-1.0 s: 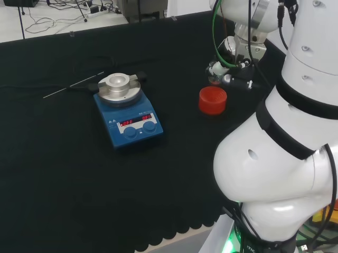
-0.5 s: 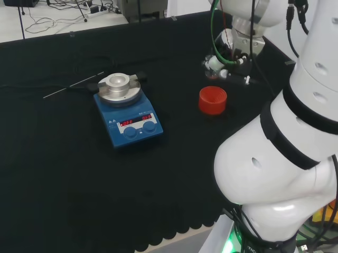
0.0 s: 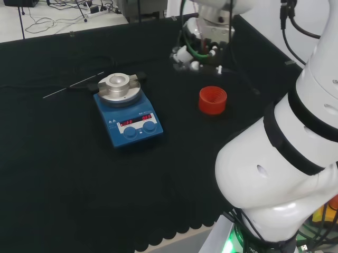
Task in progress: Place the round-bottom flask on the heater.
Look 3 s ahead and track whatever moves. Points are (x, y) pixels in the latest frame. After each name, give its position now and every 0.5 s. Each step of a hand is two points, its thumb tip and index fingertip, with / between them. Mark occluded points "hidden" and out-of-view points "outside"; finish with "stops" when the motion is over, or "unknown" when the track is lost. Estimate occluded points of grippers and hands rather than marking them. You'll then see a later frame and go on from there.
clear glass round-bottom flask: (180, 62) (153, 61) (133, 60) (117, 65) (115, 74) (117, 77) (118, 76)
five-fingered robot hand: (192, 66)/(175, 57) (165, 64)/(147, 56) (144, 61)/(126, 54) (129, 64)/(111, 60) (126, 69)/(108, 67) (127, 71)/(110, 70) (129, 70)/(112, 68)

